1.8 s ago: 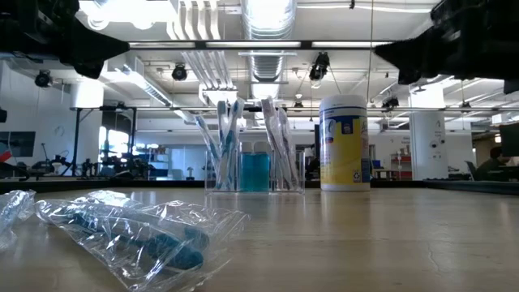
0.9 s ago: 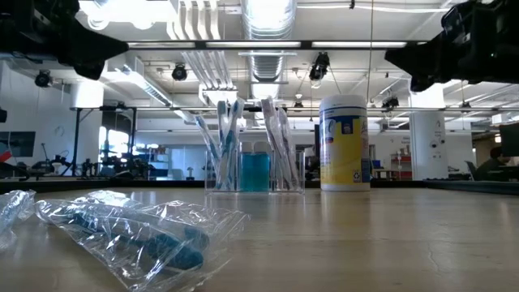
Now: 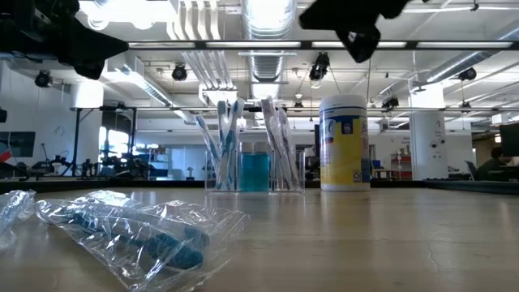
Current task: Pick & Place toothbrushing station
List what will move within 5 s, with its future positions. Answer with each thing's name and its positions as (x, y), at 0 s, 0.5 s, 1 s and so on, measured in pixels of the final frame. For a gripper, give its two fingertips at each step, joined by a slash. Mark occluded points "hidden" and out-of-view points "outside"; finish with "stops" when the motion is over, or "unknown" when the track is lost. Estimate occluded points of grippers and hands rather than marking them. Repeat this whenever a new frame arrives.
wrapped blue and white toothbrush: (146, 218) (146, 218) (146, 218) (146, 218) (180, 216) (191, 144) (238, 94) (284, 44) (301, 43) (299, 55) (281, 67)
robot's left gripper: (127, 53)/(126, 52) (127, 53)/(126, 52) (126, 53)/(125, 52) (125, 53)/(125, 52) (125, 53)/(124, 52) (125, 52)/(125, 52) (126, 51)/(125, 51) (126, 50)/(125, 49) (144, 56)/(144, 56) (196, 51)/(191, 43) (248, 47)/(243, 33)
robot's right gripper: (300, 23)/(300, 23) (150, 49)/(159, 58) (82, 151)/(133, 164) (102, 184)/(151, 191) (143, 213)/(170, 211) (158, 130)/(159, 130) outside outside (316, 28)/(316, 28) (302, 27)/(301, 27) (283, 43)/(283, 43)

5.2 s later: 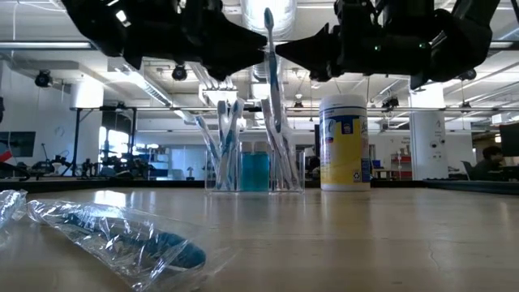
wrapped blue and white toothbrush: (273, 71) (273, 71) (273, 70) (274, 67) (227, 53) (174, 40) (137, 39) (132, 44) (156, 59) (186, 76) (211, 96)
robot's left gripper: (263, 52)/(261, 38) (272, 59)/(271, 47) (275, 56)/(274, 49) (274, 49)/(274, 47) (256, 37)/(256, 36) (172, 20)/(171, 19) (134, 25)/(133, 23) (127, 43)/(126, 42) (154, 8)/(154, 6) (202, 48)/(202, 47) (213, 80)/(213, 79)
robot's right gripper: (275, 49)/(275, 49) (276, 48)/(276, 48) (275, 48)/(275, 48) (276, 47)/(276, 47) (283, 37)/(283, 43) (345, 29)/(345, 30) (388, 29)/(388, 29) (390, 34)/(390, 34) stops

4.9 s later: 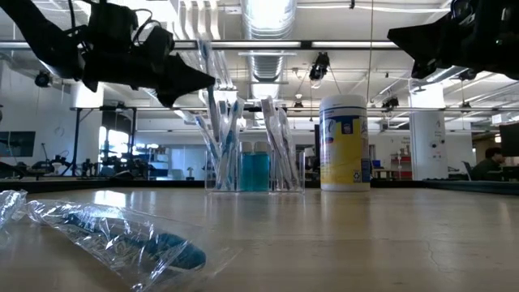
wrapped blue and white toothbrush: (210, 90) (215, 120) (219, 136) (221, 143) (216, 143) stops
robot's left gripper: (211, 76)/(211, 75) (220, 104)/(220, 104) (221, 127)/(222, 126) (223, 135)/(224, 134) (221, 126)/(225, 118) (195, 81)/(194, 70) (137, 28)/(137, 27) (120, 22)/(120, 22) (129, 41)/(128, 40) (129, 46)/(129, 46) (130, 49)/(129, 48)
robot's right gripper: (387, 33)/(387, 34) (387, 33)/(387, 34) (387, 33)/(387, 33) (387, 33)/(387, 33) (387, 33)/(387, 33) (387, 34)/(387, 34) (382, 49)/(382, 49) (345, 35)/(344, 36) (250, 44)/(250, 44) (137, 41)/(153, 64) (68, 135)/(129, 161)

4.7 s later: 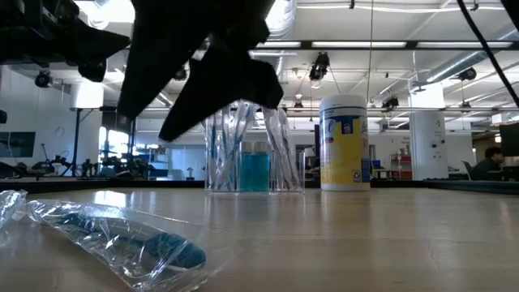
wrapped blue toothbrush: (124, 238) (125, 237) (151, 229) (198, 207) hidden (221, 16) (232, 27) (251, 45) (250, 43) stops
robot's left gripper: (129, 48)/(129, 47) (130, 52)/(130, 51) (131, 53)/(130, 52) (131, 51)/(130, 51) (131, 52)/(130, 51) (133, 69)/(132, 69) (134, 70)/(134, 70) (145, 61)/(144, 59) (166, 46)/(155, 33) (189, 22)/(174, 6) (221, 34)/(213, 18)
robot's right gripper: (129, 101)/(163, 125) (92, 188)/(151, 200) (175, 230)/(210, 225) (218, 220)/(222, 219) (205, 51)/(205, 52) outside (247, 47)/(246, 48) (250, 55)/(250, 55) (249, 53)/(249, 54) stops

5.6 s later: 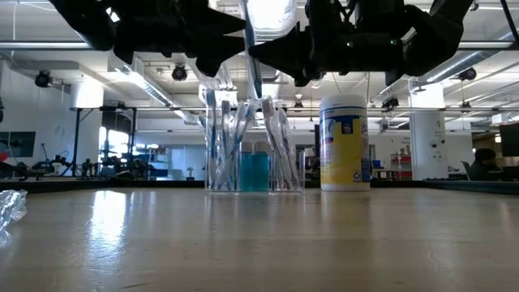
wrapped blue toothbrush: (250, 40) (249, 39) (247, 39) (225, 36) (175, 30) (130, 27) (115, 43) (115, 66) (141, 74) (172, 77) (203, 81)
robot's left gripper: (247, 39)/(241, 23) (255, 30)/(249, 14) (253, 15)/(252, 13) (240, 20)/(239, 18) (173, 13)/(172, 11) (134, 20)/(133, 18) (118, 29)/(116, 28) (119, 49)/(117, 48) (117, 25)/(115, 23) (163, 33)/(162, 32) (207, 61)/(207, 60)
robot's right gripper: (250, 51)/(250, 52) (250, 50)/(250, 51) (249, 46)/(249, 47) (254, 32)/(255, 47) (328, 38)/(327, 45) (371, 44)/(370, 44) (377, 47)/(377, 47) stops

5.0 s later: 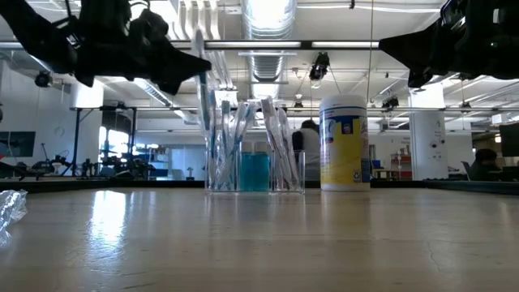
wrapped blue toothbrush: (203, 81) (213, 103) (223, 124) (226, 138) (224, 143) stops
robot's left gripper: (207, 61)/(207, 60) (229, 78)/(229, 77) (233, 109)/(234, 109) (234, 130)/(234, 130) (231, 112)/(232, 110) (193, 31)/(183, 21) (120, 7)/(119, 7) (124, 39)/(124, 39) (127, 64)/(127, 64) (123, 34)/(122, 33) (124, 39)/(123, 38)
robot's right gripper: (377, 44)/(377, 44) (377, 44)/(377, 44) (377, 44)/(377, 44) (377, 44)/(377, 44) (377, 44)/(377, 44) (377, 45)/(377, 45) (377, 45)/(377, 45) (378, 45)/(377, 45) (330, 16)/(330, 16) (238, 21)/(238, 21) (99, 39)/(103, 42)

